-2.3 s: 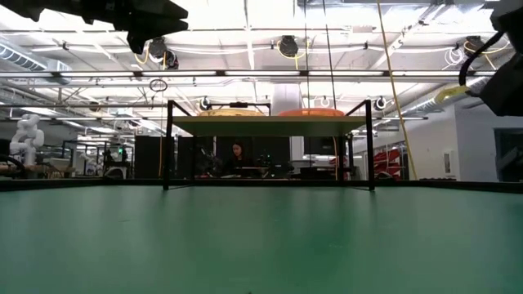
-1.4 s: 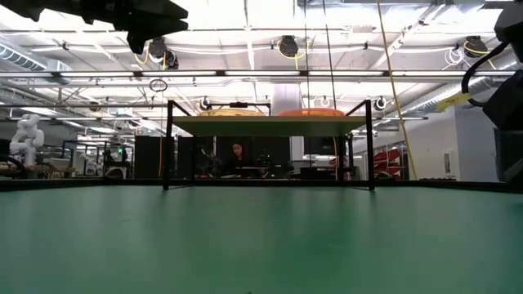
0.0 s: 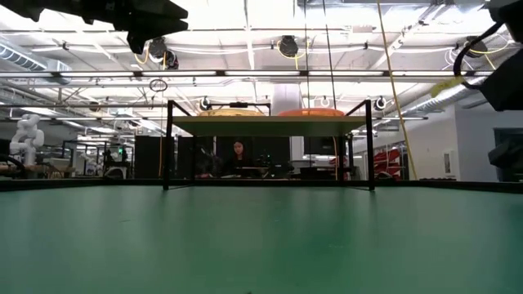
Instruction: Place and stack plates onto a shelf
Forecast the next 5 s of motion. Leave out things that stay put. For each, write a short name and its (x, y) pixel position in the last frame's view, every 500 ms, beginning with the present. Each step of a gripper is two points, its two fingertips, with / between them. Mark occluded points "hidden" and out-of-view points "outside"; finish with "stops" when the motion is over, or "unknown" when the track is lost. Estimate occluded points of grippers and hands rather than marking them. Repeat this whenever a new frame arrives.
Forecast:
orange translucent plate: hidden hidden hidden (273, 33) (244, 66) (234, 101) (234, 111) stops
robot's right gripper: outside outside (454, 97)/(454, 97) (297, 25)/(297, 25) (257, 56)/(257, 56) (253, 90)/(253, 90) (252, 88)/(254, 91) (280, 32)/(280, 37) (367, 2)/(364, 8) outside (397, 58)/(397, 61)

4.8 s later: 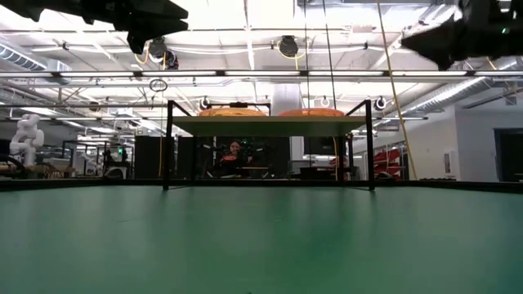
pink translucent plate: hidden hidden hidden hidden hidden hidden (4, 158) (17, 162) (33, 167) (125, 155) (217, 85)
robot's left gripper: (188, 25)/(187, 15) (188, 25)/(188, 14) (189, 24)/(188, 14) (171, 66)/(169, 56) (54, 128)/(45, 120) outside outside outside (5, 167)/(5, 167) (106, 120)/(106, 120) (181, 79)/(181, 79)
robot's right gripper: (402, 34)/(401, 39) (393, 74)/(393, 76) stops

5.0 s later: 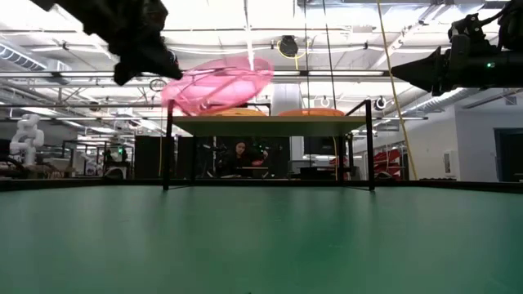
pink translucent plate: (217, 85) (240, 48) (239, 56) (239, 92) (235, 94) (235, 96) (234, 98) (235, 106) (235, 110) stops
robot's left gripper: (181, 79)/(181, 79) (205, 50)/(205, 50) (213, 55)/(213, 55) (210, 89)/(210, 89) (208, 91)/(208, 91) (207, 93)/(207, 93) (206, 94)/(206, 93) (207, 106)/(207, 106) (209, 107)/(209, 107) (205, 106)/(206, 105) (204, 106)/(208, 103)

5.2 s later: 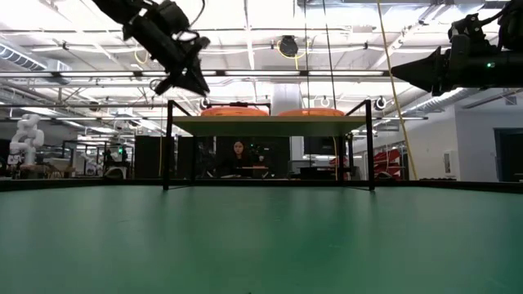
robot's left gripper: (207, 97)/(210, 94) (195, 35)/(197, 32) (172, 25)/(172, 25) (147, 46)/(147, 46) (142, 69)/(142, 69) (142, 73)/(142, 73) (139, 104)/(139, 104) (137, 97)/(137, 97) stops

